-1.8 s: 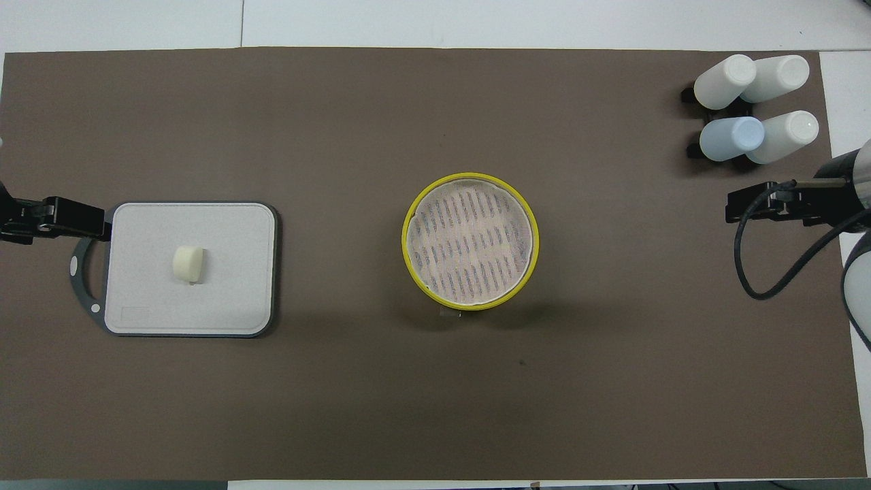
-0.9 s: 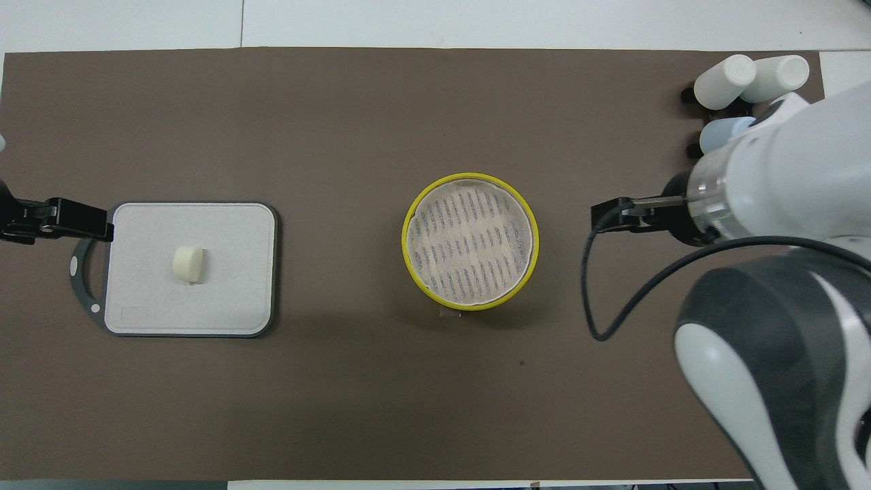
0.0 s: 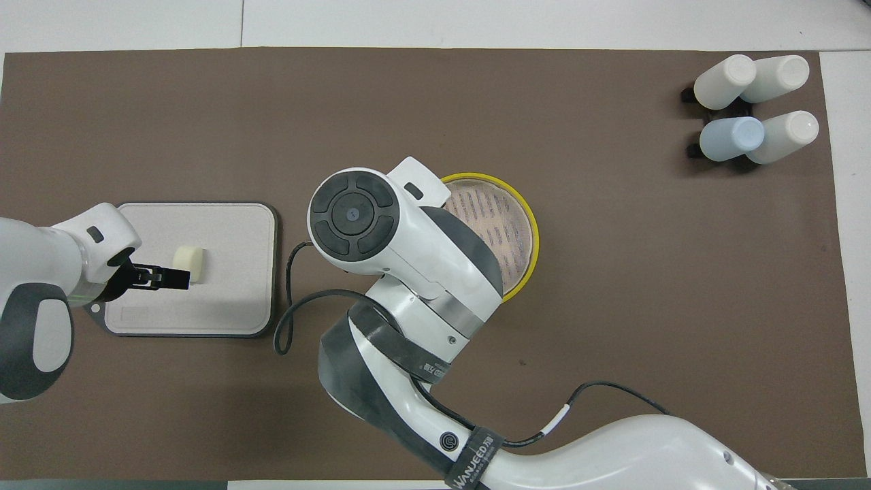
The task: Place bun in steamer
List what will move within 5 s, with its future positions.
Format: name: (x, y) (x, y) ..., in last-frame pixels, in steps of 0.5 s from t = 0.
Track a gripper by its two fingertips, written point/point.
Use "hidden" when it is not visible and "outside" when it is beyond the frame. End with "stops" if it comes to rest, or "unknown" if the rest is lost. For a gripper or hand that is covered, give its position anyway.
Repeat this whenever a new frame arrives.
small white bun: (189, 264) (189, 264) (189, 264) (190, 264) (194, 262) (202, 242) (311, 227) hidden hidden hidden (463, 235)
yellow-rimmed steamer lid: (470, 241) (470, 241) (470, 241) (473, 240) (512, 234) (618, 214) (724, 207) (744, 220) stops
robot's left gripper: (182, 279)/(127, 276) (211, 283)/(161, 279) (218, 274)/(171, 271) (216, 271)/(172, 266) (209, 266)/(183, 264) (199, 245)/(187, 245) (313, 215)/(299, 218) (446, 241)/(433, 244) (470, 237)/(459, 240) (480, 233)/(446, 241) (427, 204)/(369, 223)
robot's right gripper: (422, 242)/(364, 245) (428, 248)/(375, 252) (421, 263)/(392, 266) (412, 261)/(406, 262) (434, 248)/(429, 249) (540, 223)/(534, 225) (677, 225)/(671, 227) (689, 241)/(684, 243) stops

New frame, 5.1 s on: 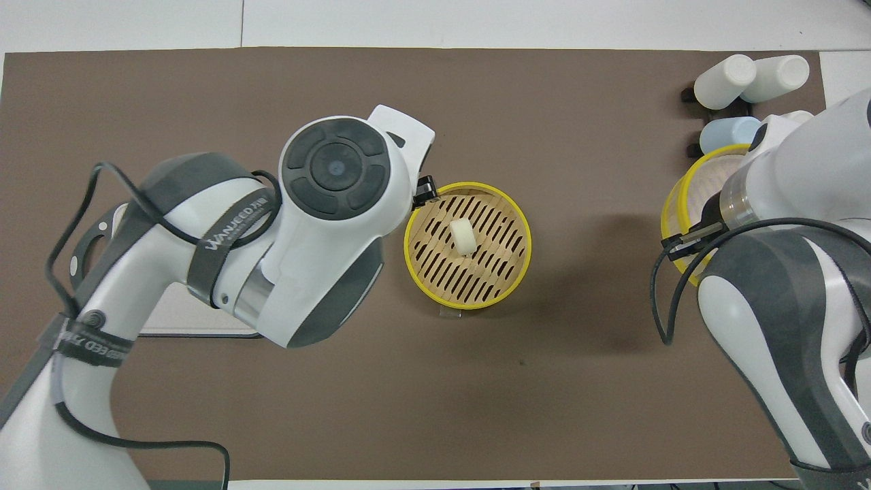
yellow-rimmed steamer lid: (742, 225) (661, 209) (518, 219) (478, 220) (472, 222) (472, 229) (471, 233) (471, 236) stops
robot's left gripper: (414, 200)/(355, 220) (236, 190)/(163, 207) (142, 207)/(65, 218) (119, 223)/(43, 231) (135, 228)/(62, 234) (138, 227)/(68, 233) (137, 227)/(67, 233) stops
robot's right gripper: (687, 247)/(681, 249) (597, 233)/(591, 235) (451, 240)/(446, 241) (411, 240)/(406, 242) (411, 235)/(407, 237) (412, 244)/(407, 245) (410, 247)/(405, 249) (410, 249)/(405, 250) (408, 251)/(403, 252) (409, 252)/(404, 253) (422, 250)/(389, 256)

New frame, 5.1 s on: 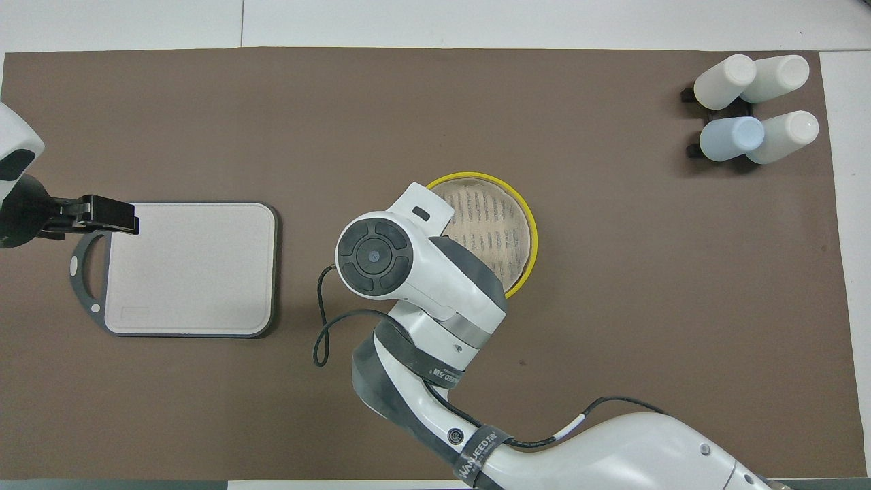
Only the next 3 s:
robot's right gripper: (424, 248)/(389, 254) (488, 210)/(431, 216) (594, 186)/(529, 189) (763, 189)/(690, 186) (781, 217)/(706, 214) (798, 233)/(727, 226) (801, 222)/(730, 218)

